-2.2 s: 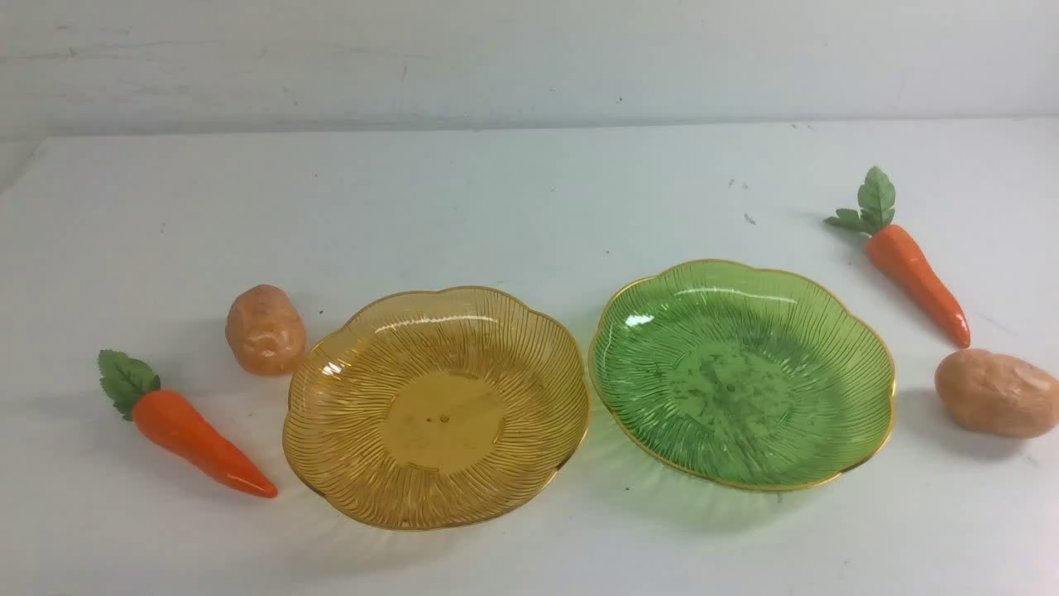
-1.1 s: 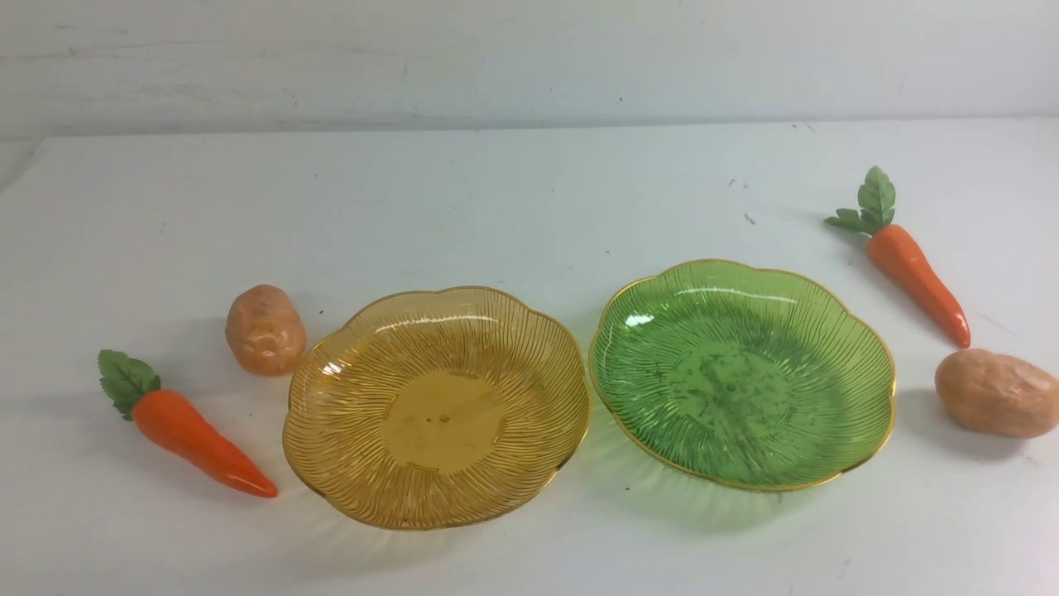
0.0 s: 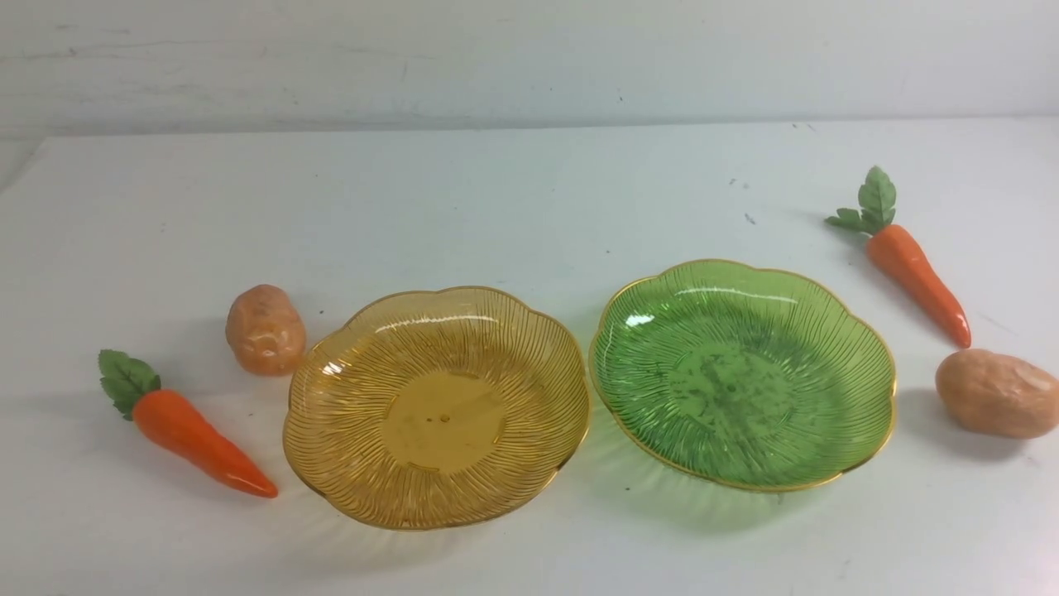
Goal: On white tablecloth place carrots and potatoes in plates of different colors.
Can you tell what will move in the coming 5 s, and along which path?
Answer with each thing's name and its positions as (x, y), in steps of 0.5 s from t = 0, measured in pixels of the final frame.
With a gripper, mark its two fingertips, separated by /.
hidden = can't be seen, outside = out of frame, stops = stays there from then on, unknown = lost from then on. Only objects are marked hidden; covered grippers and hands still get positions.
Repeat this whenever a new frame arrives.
brown potato: (998, 392) (998, 392) (998, 392) (998, 392) (978, 380) (976, 383) (897, 342) (811, 320) (789, 393) (795, 382) (796, 381)
right gripper: outside outside (1021, 387)/(1013, 346) (996, 414)/(1005, 358) (963, 434)/(982, 356) (964, 446)/(982, 357) (878, 402)/(903, 322) (784, 357)/(814, 286) (778, 339)/(790, 269) (870, 343)/(863, 293) (966, 421)/(955, 392)

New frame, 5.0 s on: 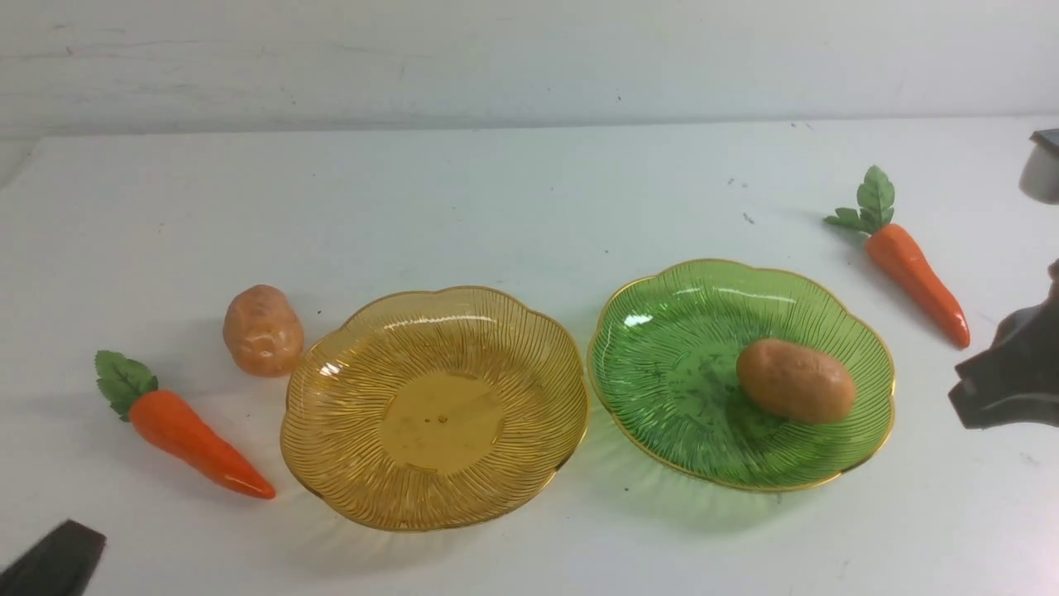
orange carrot with green leaves: (902, 260) (902, 260) (902, 260) (902, 260) (902, 260) (872, 163) (710, 225) (460, 392) stops
left gripper: (73, 523)/(101, 536) (149, 430)/(164, 459) (179, 308)/(159, 356) (177, 336)/(159, 387) (177, 343)/(157, 394) (174, 350)/(154, 400) (172, 356)/(152, 408) (172, 363)/(152, 417) (156, 411)/(136, 472) (170, 397)/(69, 464) (230, 426)/(141, 489)
right gripper: (966, 421)/(955, 392) (966, 421)/(955, 392) (995, 358)/(958, 324) (951, 258)/(913, 217) (895, 300)/(874, 272) (868, 206)/(863, 145) (713, 263)/(707, 196) (472, 419)/(453, 364) (657, 240)/(619, 207) (1013, 493)/(920, 404) (991, 480)/(975, 442)

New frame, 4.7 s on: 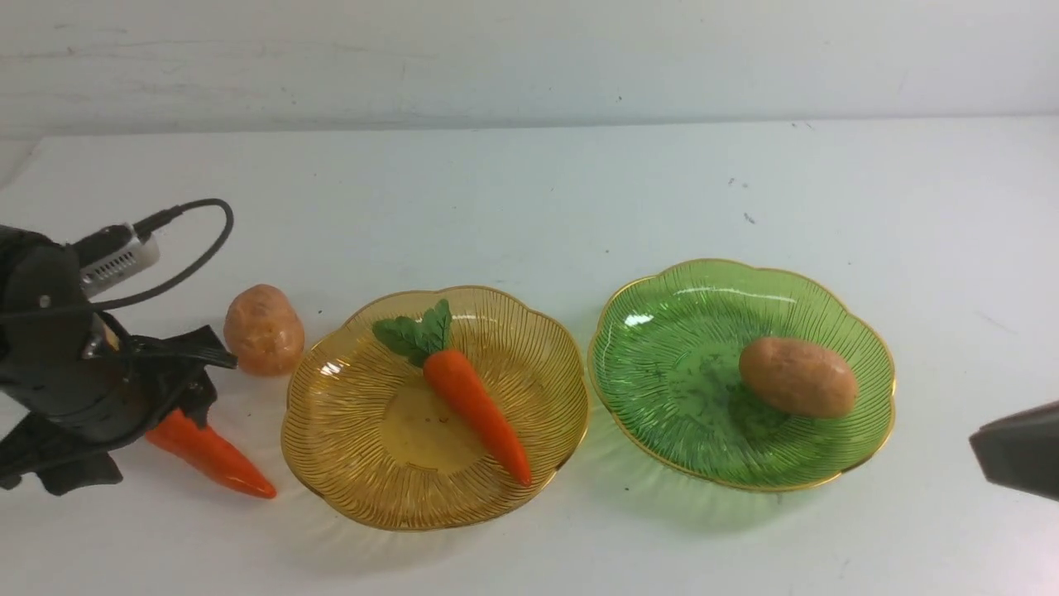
orange carrot with green leaves: (180, 427) (180, 439) (149, 482) (304, 434) (398, 406) stops
brown potato: (265, 329) (265, 329) (265, 329) (265, 329) (265, 329) (265, 329) (265, 330) (268, 332) (313, 319) (594, 340) (691, 370)
left gripper: (205, 407)/(109, 475) (247, 439)/(162, 498) (185, 497)/(122, 517) (347, 423)/(282, 447) (391, 351)/(335, 370) (269, 287)/(236, 288) (271, 297)/(229, 311) (296, 317)/(226, 337) (346, 310)/(270, 319) (630, 336)/(552, 324) (730, 356)/(649, 340)
right gripper: (990, 477)/(973, 439) (993, 482)/(976, 444) (993, 483)/(976, 445) (987, 471)/(971, 433) (983, 463)/(968, 425) (983, 462)/(968, 423) (980, 454)/(965, 415) (973, 433)/(959, 395) (972, 429)/(959, 390) (976, 427)/(962, 389) outside

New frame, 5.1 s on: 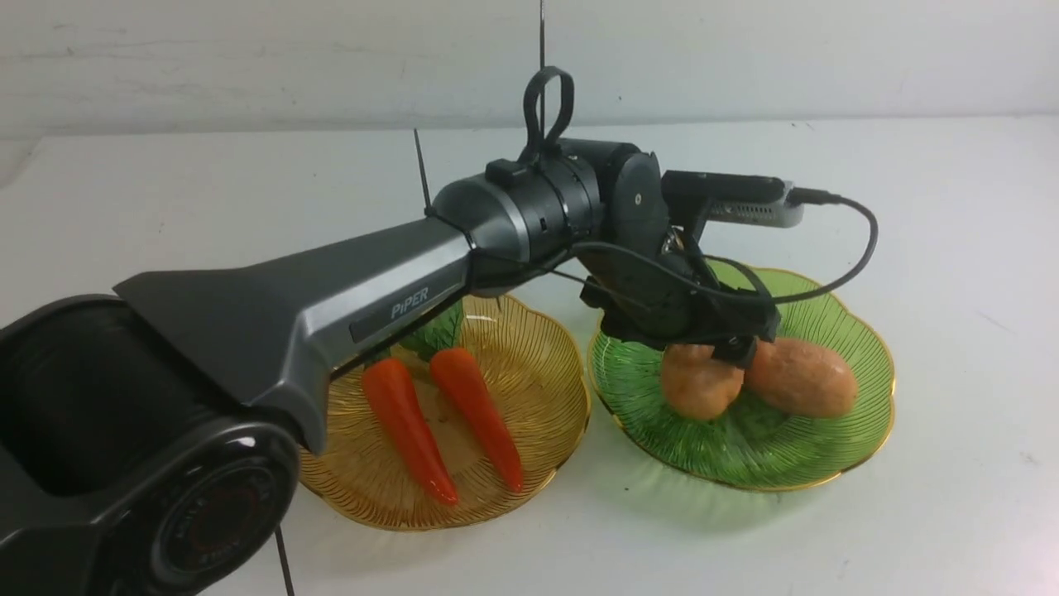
brown potato: (702, 376) (718, 389) stops
left gripper: (741, 359)/(659, 344) (718, 298)/(665, 290) (649, 245)/(632, 242) (648, 247)/(631, 244) (641, 211)/(624, 208) (556, 125)/(539, 122) (336, 153)/(323, 156) (59, 354)/(54, 374) outside (10, 434)/(15, 445) (50, 487)/(69, 510)

